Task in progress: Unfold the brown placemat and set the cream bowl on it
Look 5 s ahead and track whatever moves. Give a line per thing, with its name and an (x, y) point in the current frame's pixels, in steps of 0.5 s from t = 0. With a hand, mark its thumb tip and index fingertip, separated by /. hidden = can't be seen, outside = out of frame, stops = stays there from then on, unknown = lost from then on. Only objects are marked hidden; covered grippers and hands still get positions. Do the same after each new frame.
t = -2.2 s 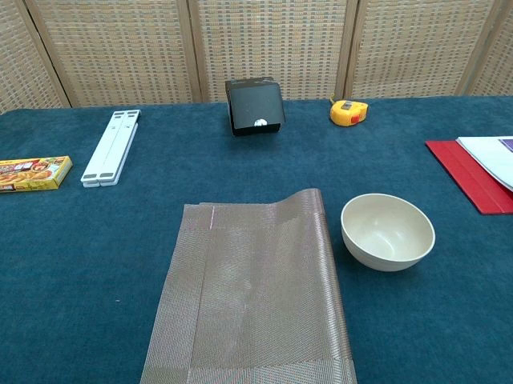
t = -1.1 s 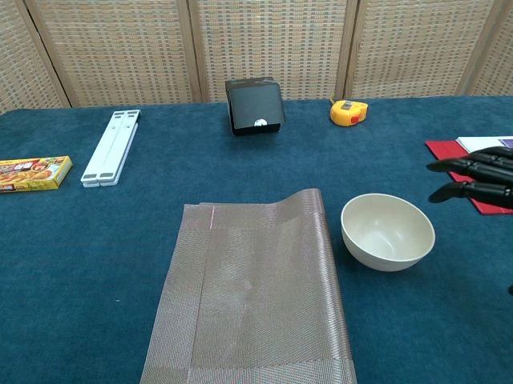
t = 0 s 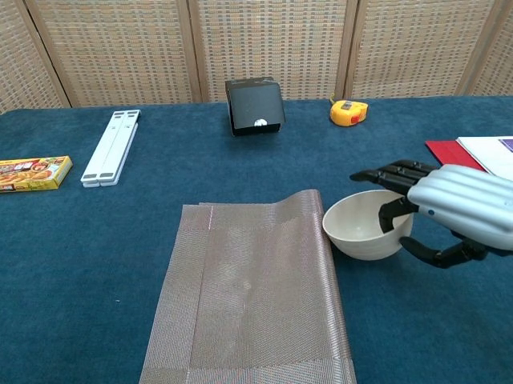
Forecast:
cream bowl: (368, 225) (374, 134) (378, 119) (378, 150) (406, 162) (401, 159) stops
right robot hand: (402, 241)/(388, 230) (413, 127)/(400, 115) (412, 107)/(402, 98) (407, 140)/(397, 130) (451, 174)/(405, 98) (470, 207)/(396, 128) (397, 243)/(294, 197) (311, 270)/(207, 254) (259, 278)/(165, 274) (241, 285)/(158, 286) (245, 288)/(172, 290)

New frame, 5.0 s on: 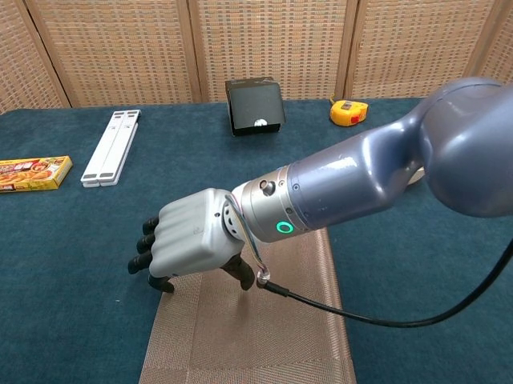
brown woven placemat: (251, 293) (251, 293) (251, 293) (253, 293) (257, 293) (269, 293) (276, 292) (281, 290) (283, 289) (287, 286) (315, 272)
right robot hand: (245, 288)/(172, 290) (239, 299)/(167, 301) (231, 310)/(158, 310) (224, 313)/(155, 313) (210, 316)/(160, 317) (193, 311)/(178, 314) (191, 306)/(186, 311) (193, 302)/(190, 308) (198, 293)/(195, 298) (231, 250)/(228, 257) (362, 178)/(363, 189)

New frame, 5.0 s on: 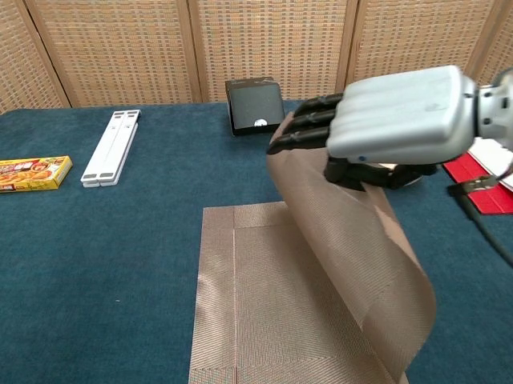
brown woven placemat: (315, 272) (362, 266) (369, 278) (366, 282) (366, 282) (366, 282) (366, 282) (368, 282) (372, 282) (378, 281) (386, 279)
right robot hand: (362, 178)/(363, 189) (489, 189)/(494, 200) (511, 214)/(475, 191) outside outside outside outside outside outside outside outside
left robot hand: outside outside outside outside (96, 242)/(179, 158) (141, 268)/(222, 208) (184, 296)/(263, 253) (204, 306)/(282, 267) (218, 304)/(291, 267) (228, 296)/(290, 266) (244, 281)/(288, 266)

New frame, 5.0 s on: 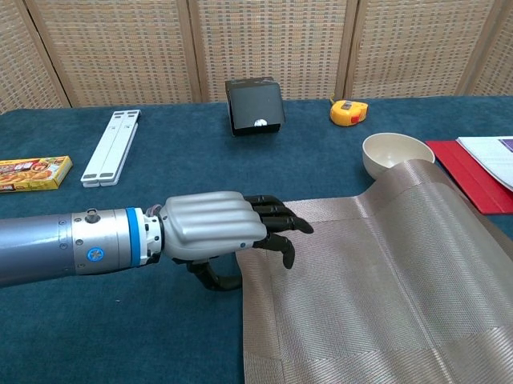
brown woven placemat: (386, 279) (387, 279) (382, 279) (352, 284) (307, 291) (281, 293) (271, 293) stops
right robot hand: outside outside outside outside outside outside outside outside outside (479, 193)/(448, 135) (427, 199)/(398, 157)
left robot hand: (244, 281)/(288, 266) (247, 280)/(264, 277) (241, 274)/(247, 275) (201, 265)/(208, 266) (146, 270)/(153, 271) (119, 278)/(126, 279) (98, 290)/(133, 271) (68, 230)/(119, 160) (49, 160)/(88, 61) outside outside

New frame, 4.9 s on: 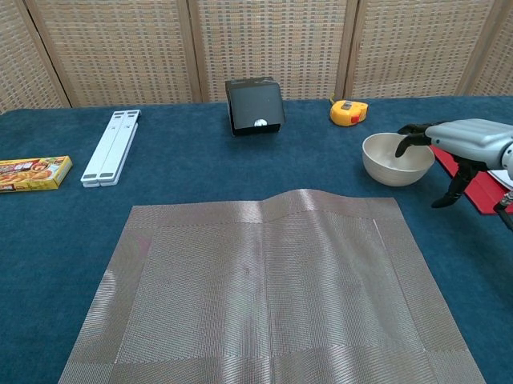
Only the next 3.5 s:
cream bowl: (398, 159) (392, 157) (364, 155) (308, 168) (238, 237) (241, 260) (262, 262) (261, 262)
right robot hand: (434, 206)/(398, 155) (404, 178)/(396, 161) (389, 166)/(382, 149) (345, 180)/(334, 163) (282, 245)/(265, 231) (290, 273)/(259, 254) (362, 269)/(288, 222) outside

